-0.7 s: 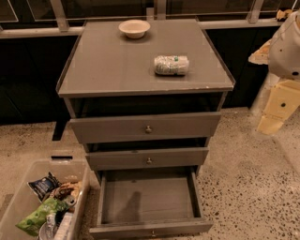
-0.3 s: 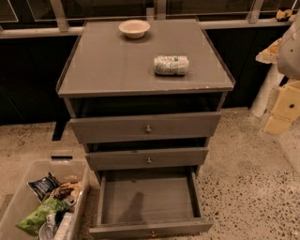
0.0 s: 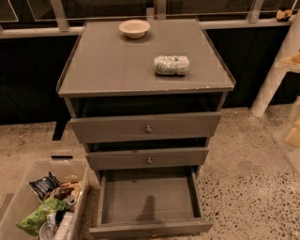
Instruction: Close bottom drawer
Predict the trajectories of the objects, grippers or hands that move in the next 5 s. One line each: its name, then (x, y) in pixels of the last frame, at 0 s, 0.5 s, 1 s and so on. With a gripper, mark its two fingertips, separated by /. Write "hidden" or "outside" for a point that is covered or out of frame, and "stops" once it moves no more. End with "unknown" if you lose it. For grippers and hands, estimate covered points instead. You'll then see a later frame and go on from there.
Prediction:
robot gripper with yellow fingers: (278, 63)/(288, 144) (289, 93)/(297, 171) (273, 118)/(286, 192) (246, 137)/(264, 206) (235, 148)/(251, 213) (240, 155)/(256, 221) (246, 178)/(260, 229) (251, 207)/(264, 237) (248, 221)/(260, 238) (242, 229)/(254, 238) (230, 229)/(241, 238)

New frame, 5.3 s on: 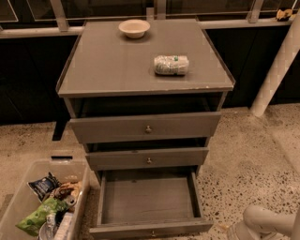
gray drawer with brass knob: (150, 203) (150, 203) (150, 203) (150, 203) (150, 203) (150, 203) (150, 203) (150, 203) (150, 199) (149, 191) (149, 185)
robot gripper with yellow fingers: (218, 225)/(229, 238) (213, 225)/(223, 238) (208, 225)/(218, 238) (204, 226)/(214, 238) (203, 227)/(212, 238) (202, 229)/(211, 238) (202, 233)/(211, 238) (201, 230)/(211, 238) (199, 224)/(209, 238) (195, 215)/(206, 238) (191, 207)/(202, 236)

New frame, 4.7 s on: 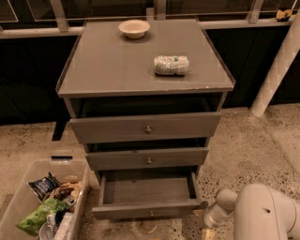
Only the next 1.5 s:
gray drawer with brass knob: (149, 188) (149, 184) (148, 179) (148, 176)
robot gripper with yellow fingers: (193, 212)/(205, 238) (191, 205)/(201, 234) (188, 198)/(196, 227) (187, 193)/(193, 223)

